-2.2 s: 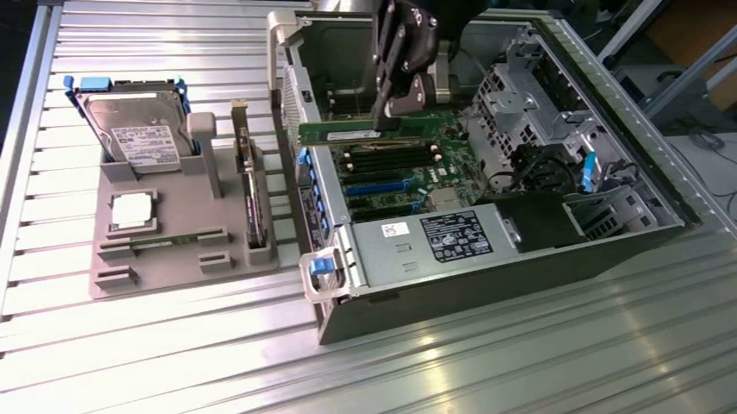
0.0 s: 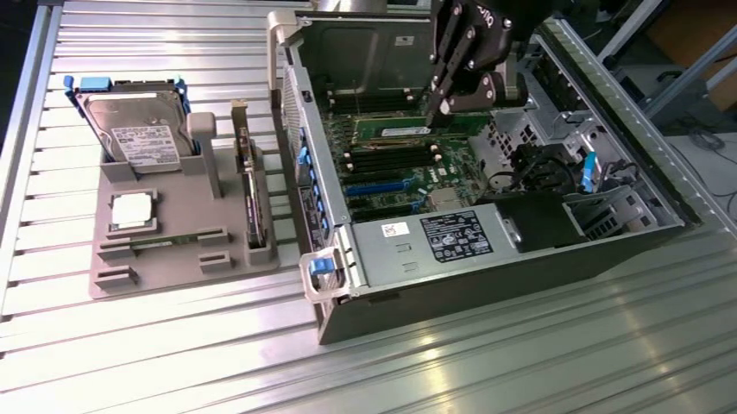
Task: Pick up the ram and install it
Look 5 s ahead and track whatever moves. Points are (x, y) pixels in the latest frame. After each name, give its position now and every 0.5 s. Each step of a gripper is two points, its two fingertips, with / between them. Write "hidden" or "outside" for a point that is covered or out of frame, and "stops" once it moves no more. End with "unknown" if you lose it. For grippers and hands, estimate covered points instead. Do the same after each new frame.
green RAM stick: (424, 128) (435, 126) (443, 125) (451, 124) (459, 124) (466, 123) (476, 122) (485, 122) (494, 122) (505, 121) (512, 118)
gripper: (438, 116)/(439, 118) (449, 115)/(449, 117) (458, 114)/(458, 116) (467, 114)/(468, 116) (475, 113)/(476, 115) (482, 113)/(483, 115) (490, 112)/(491, 114) (502, 111)/(503, 113) (509, 111)/(510, 113) (520, 110)/(520, 112) (529, 108)/(530, 109)

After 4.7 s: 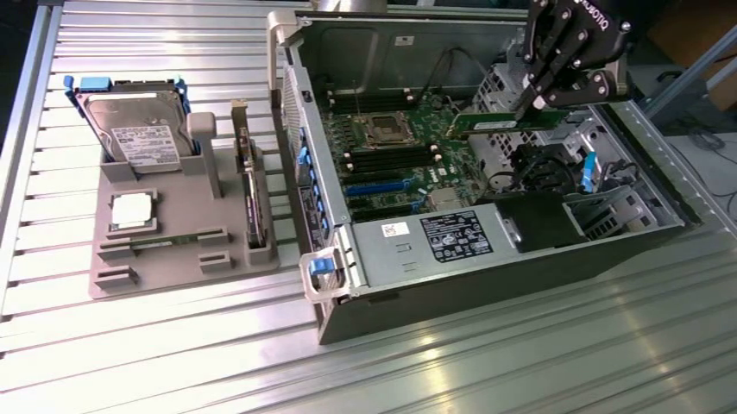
green RAM stick: (509, 121) (512, 114) (512, 101) (505, 85) (500, 77) (497, 74) (497, 75) (496, 77) (495, 79) stops
gripper: (525, 110)/(526, 112) (528, 102)/(529, 104) (525, 86)/(525, 87) (519, 69)/(520, 70) (514, 59)/(515, 60) (514, 59)/(515, 60) (513, 60)/(514, 61) (512, 62)/(513, 64) (510, 65)/(511, 66) stops

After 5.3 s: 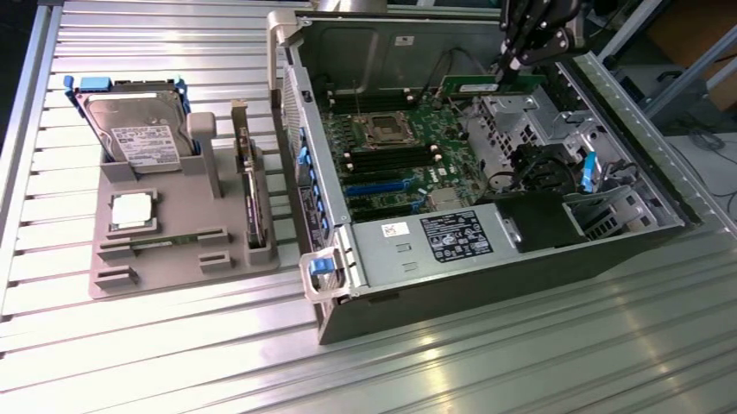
green RAM stick: (492, 85) (491, 87) (490, 88) (489, 90) (487, 92) (486, 94) (486, 95) (485, 97) stops
gripper: (507, 70)/(508, 72) (506, 71)/(507, 73) (505, 73)/(506, 74) (503, 75)/(504, 77) (502, 77)/(503, 78) (502, 78)/(502, 80) (500, 80)/(501, 81) (499, 82)/(500, 83) stops

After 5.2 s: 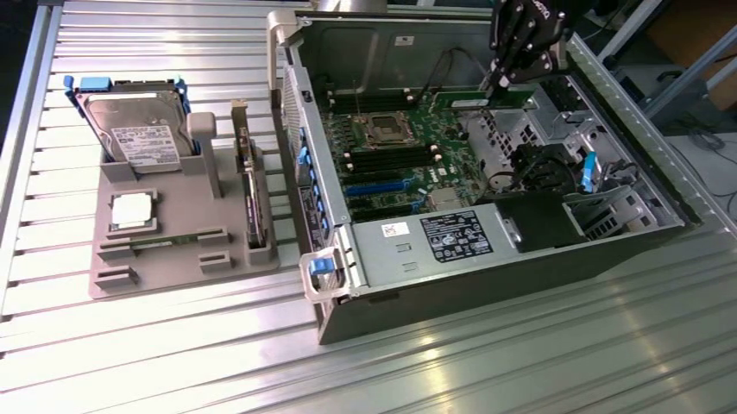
gripper: (497, 86)/(497, 87) (496, 87)/(496, 89) (495, 89)/(495, 90) (494, 90)/(494, 92) (493, 92)/(493, 93) (492, 93)/(492, 95) (491, 95)/(492, 96) stops

